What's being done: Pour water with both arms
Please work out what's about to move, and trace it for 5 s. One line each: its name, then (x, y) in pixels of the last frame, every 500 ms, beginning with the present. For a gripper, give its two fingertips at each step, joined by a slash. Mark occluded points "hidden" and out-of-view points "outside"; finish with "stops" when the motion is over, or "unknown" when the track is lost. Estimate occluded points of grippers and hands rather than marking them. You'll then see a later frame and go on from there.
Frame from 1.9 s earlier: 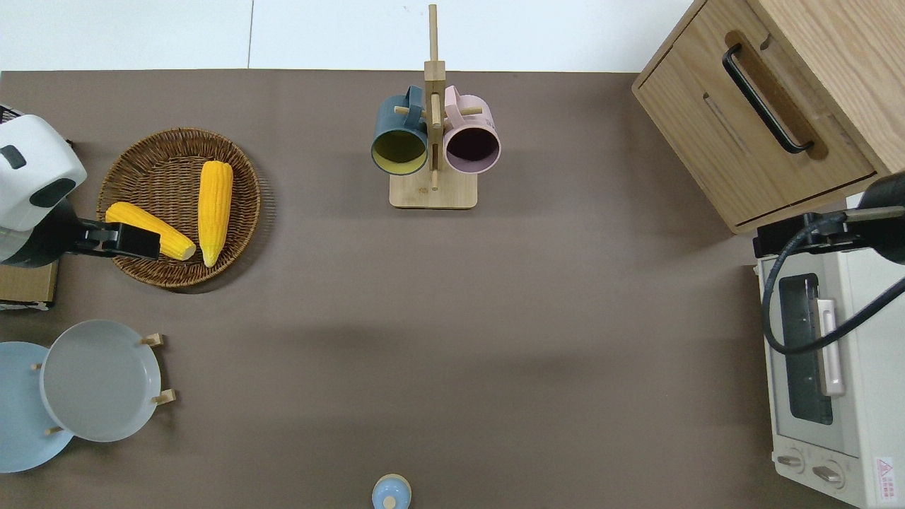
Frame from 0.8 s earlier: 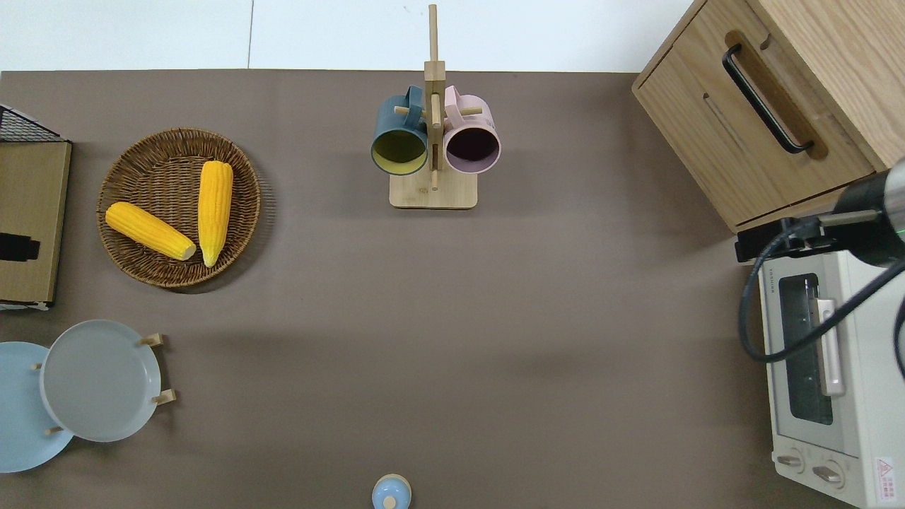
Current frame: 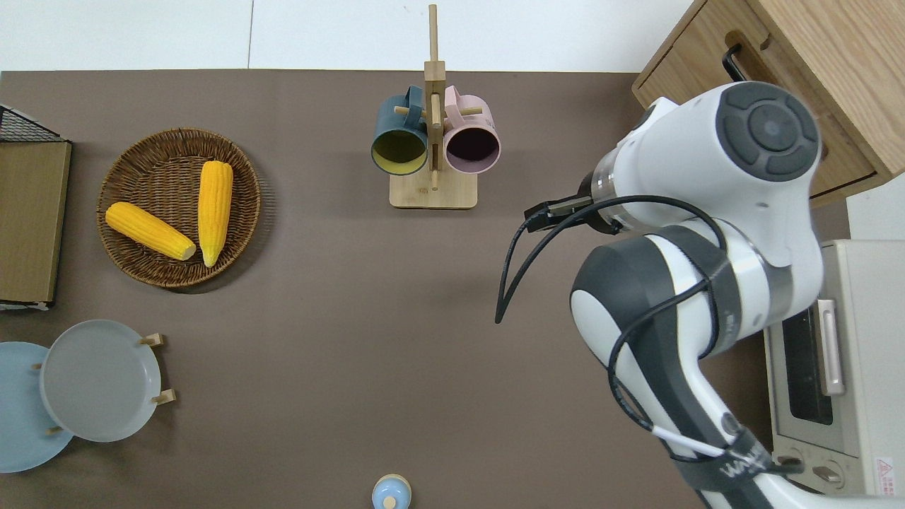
pink mug: (471, 137) (471, 137) (471, 137) (472, 135) (474, 128) (490, 122) (511, 120) (541, 142) (552, 250) (440, 300) (427, 301)
right gripper: (527, 226)/(525, 212) (486, 181)/(500, 173) (473, 154)/(497, 152) (473, 146)/(496, 145) (480, 142)/(497, 142) (498, 138)/(513, 138) (519, 137)/(534, 137) (549, 154)/(565, 154) (557, 256)/(573, 256) (447, 296)/(463, 296) (434, 297)/(450, 297)

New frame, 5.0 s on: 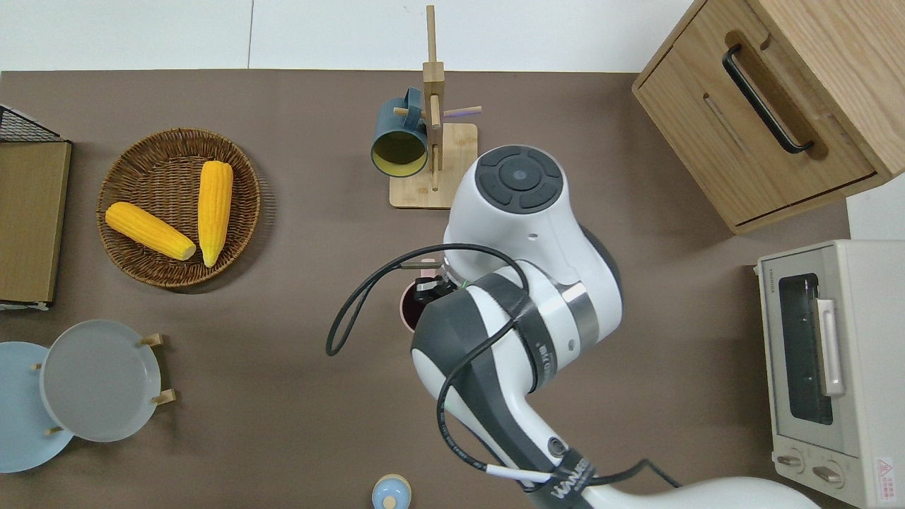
pink mug: (427, 301) (368, 305) (338, 299) (334, 290) stops
clear water bottle: hidden (130, 324) (141, 335) (145, 338) (154, 339) (186, 345) (241, 358) (296, 370) (323, 376) (330, 376) (323, 371)
left gripper: outside (113, 331)/(137, 298) (124, 343)/(149, 312) (129, 346)/(154, 315) (139, 347)/(163, 316) (170, 352)/(196, 325) (223, 360)/(256, 344) (277, 368)/(315, 363) (304, 370)/(345, 370) (310, 366)/(353, 368) (302, 355)/(348, 355)
right gripper: (434, 297)/(450, 297) (373, 303)/(390, 303) (344, 300)/(361, 300) (335, 294)/(359, 294) (365, 277)/(384, 266) (446, 265)/(457, 247) (573, 261)/(580, 242) (700, 256)/(702, 238) (748, 257)/(748, 238) (750, 259)/(750, 241) (742, 260)/(742, 243)

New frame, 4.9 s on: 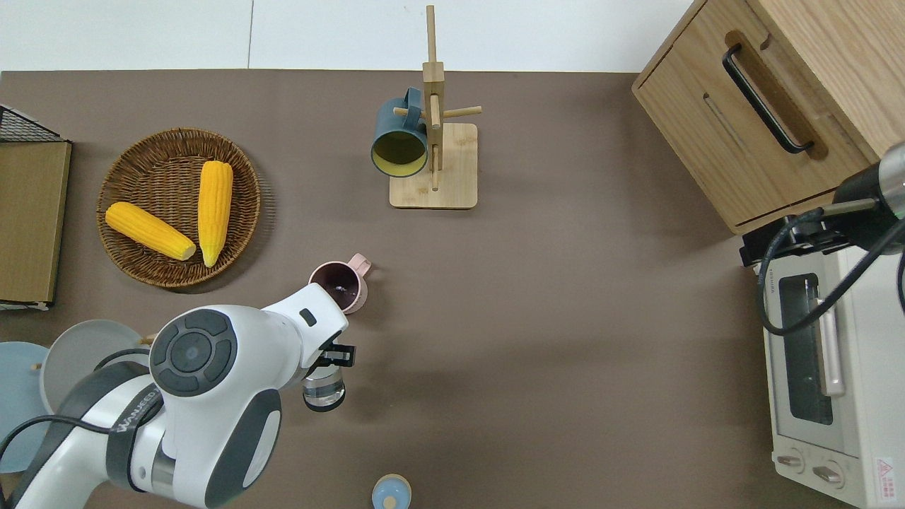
clear water bottle: (324, 372) (321, 363) (317, 362) (315, 363) (313, 363) (312, 363) (314, 362) (317, 359) (322, 355) (320, 363) (301, 361)
left gripper: (303, 356)/(348, 356) (299, 346)/(348, 346) (294, 345)/(344, 345) (292, 346)/(343, 346) (291, 346)/(342, 346) (291, 345)/(342, 345) (292, 344)/(343, 344) (296, 339)/(346, 338) (300, 332)/(348, 331) (300, 347)/(344, 345) (280, 349)/(321, 344)

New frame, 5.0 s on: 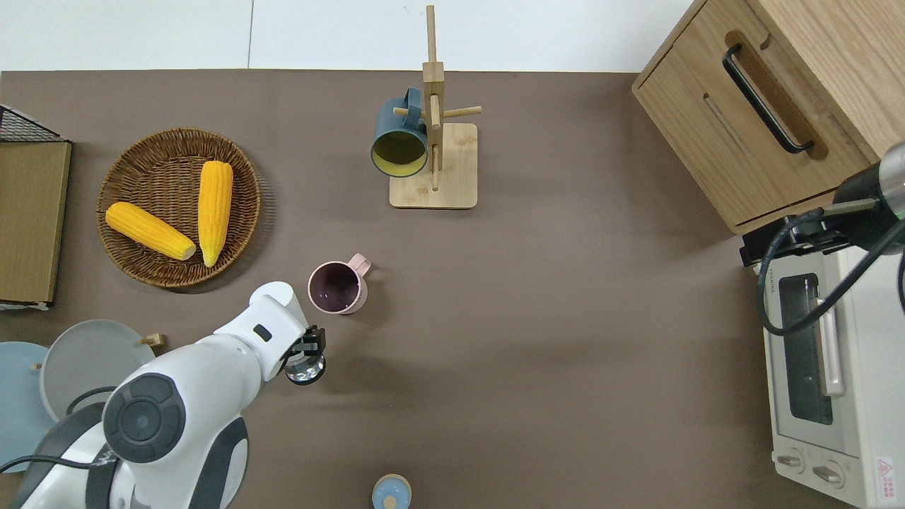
clear water bottle: (301, 361) (196, 289) (90, 217) hidden hidden hidden hidden hidden hidden hidden hidden
left gripper: (280, 349)/(321, 344) (170, 284)/(205, 268) (61, 220)/(89, 192) outside outside outside outside outside outside outside outside

